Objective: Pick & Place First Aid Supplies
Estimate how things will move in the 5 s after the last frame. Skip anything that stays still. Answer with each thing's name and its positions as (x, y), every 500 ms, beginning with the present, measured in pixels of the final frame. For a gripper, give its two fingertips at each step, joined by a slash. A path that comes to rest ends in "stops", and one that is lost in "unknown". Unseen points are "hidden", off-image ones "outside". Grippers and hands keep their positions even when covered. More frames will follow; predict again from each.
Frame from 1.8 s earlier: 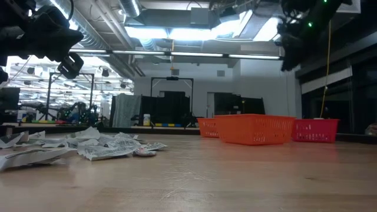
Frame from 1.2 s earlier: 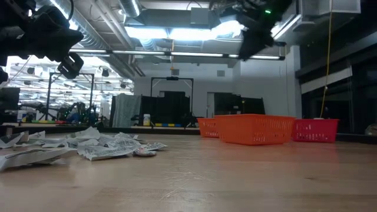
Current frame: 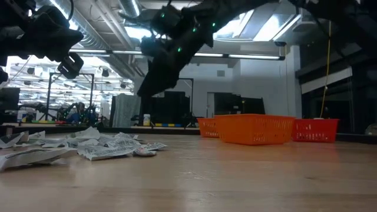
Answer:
small white packet: (124, 137) (124, 137) (113, 129) (122, 136) (126, 121) (135, 90) (156, 76) (176, 76) (209, 76) (238, 88) (245, 97)
robot's right gripper: (139, 94)/(143, 97) (129, 118)/(133, 117) (127, 137)/(131, 135) (130, 139)/(132, 139) (132, 120)/(132, 120) (145, 86)/(146, 86) (167, 80)/(167, 80) (182, 79)/(182, 79) (218, 79)/(218, 79) (249, 97)/(249, 98) (251, 99)/(251, 100)

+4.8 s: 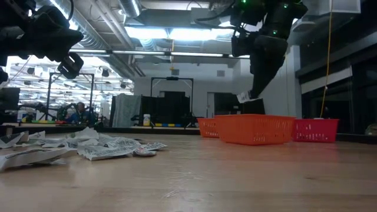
red and white packet: (137, 142) (137, 142) (137, 142) (137, 142) (137, 142) (137, 142) (137, 142) (137, 142) (141, 144) (160, 134) (189, 100)
robot's right gripper: (251, 99)/(251, 100) (252, 96)/(252, 101) (224, 80)/(224, 88) (191, 79)/(188, 81) (159, 96)/(151, 90) (144, 134)/(137, 120) (135, 142)/(132, 127) (135, 141)/(135, 137) (145, 139)/(145, 139) (167, 124)/(167, 124) (197, 91)/(197, 91)

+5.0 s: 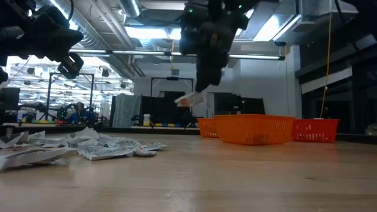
red and white packet: (189, 100) (220, 94) (251, 88) (285, 89) (312, 103) hidden hidden hidden hidden hidden hidden
robot's right gripper: (197, 91)/(197, 91) (223, 70)/(223, 70) (247, 65)/(247, 65) (287, 87)/(287, 87) (310, 103)/(311, 103) (307, 104)/(314, 104) (281, 96)/(293, 101) (249, 73)/(257, 82) (210, 59)/(216, 73) (165, 53)/(170, 68) (138, 69)/(141, 83)

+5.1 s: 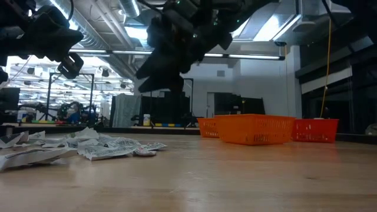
square white packet: (106, 140) (106, 140) (106, 140) (106, 140) (104, 140) (104, 140) (104, 140) (104, 140) (103, 140) (97, 139) (94, 136)
robot's right gripper: (137, 77)/(139, 89) (126, 120)/(129, 126) (118, 127)/(123, 132) (113, 125)/(119, 131) (113, 134)/(117, 137) (115, 136)/(116, 136) (116, 130)/(118, 132) (114, 122)/(119, 132) (106, 125)/(112, 136) (103, 132)/(108, 137) (106, 133)/(106, 133)

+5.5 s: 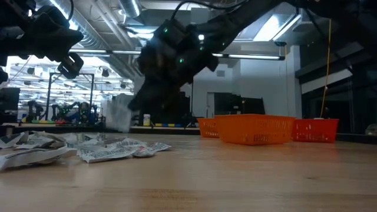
square white packet: (117, 116) (161, 68) (208, 16) hidden hidden hidden hidden hidden (259, 92) hidden hidden
robot's right gripper: (129, 103)/(129, 103) (173, 63)/(173, 63) outside outside outside outside outside (265, 72)/(265, 72) (260, 91)/(261, 93) (256, 88)/(261, 95) (244, 76)/(245, 83)

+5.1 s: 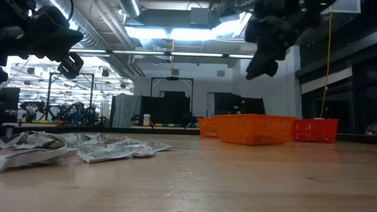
orange plastic basket: (254, 129) (254, 129) (254, 129) (254, 129) (253, 129) (212, 128) (162, 127) (132, 127) stops
orange plastic basket: (224, 128) (224, 128) (224, 128) (224, 128) (224, 128) (224, 128) (224, 128) (224, 128) (224, 128) (220, 128) (214, 128)
robot's right gripper: (246, 74)/(245, 80) (273, 40)/(268, 52) (297, 42)/(287, 54) (310, 108)/(308, 111) (294, 135)/(293, 134) (254, 127)/(254, 127) (185, 107)/(186, 108) (209, 104)/(210, 104) (250, 113)/(251, 113) (255, 126)/(255, 125) (225, 126)/(226, 124)

